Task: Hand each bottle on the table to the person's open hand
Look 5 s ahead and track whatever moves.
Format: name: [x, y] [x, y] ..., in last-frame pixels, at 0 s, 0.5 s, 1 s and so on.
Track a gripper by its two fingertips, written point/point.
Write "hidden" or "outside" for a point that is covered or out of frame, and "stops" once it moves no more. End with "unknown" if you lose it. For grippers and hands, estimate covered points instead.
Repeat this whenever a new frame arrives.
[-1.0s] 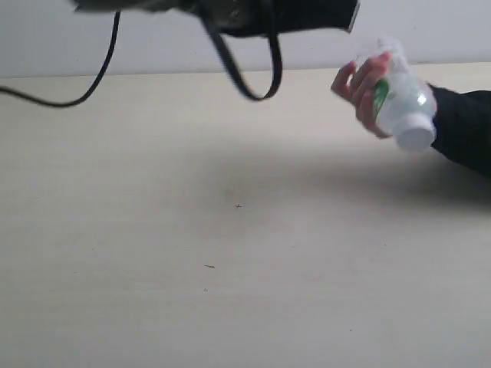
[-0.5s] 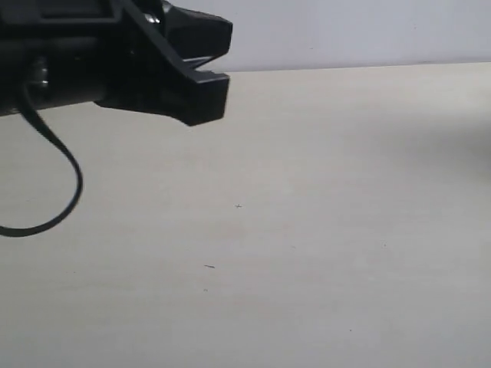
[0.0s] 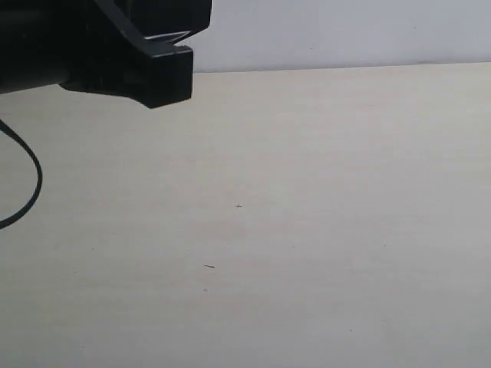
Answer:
robot's left gripper: outside [37, 111]/[37, 111] outside outside outside outside stops

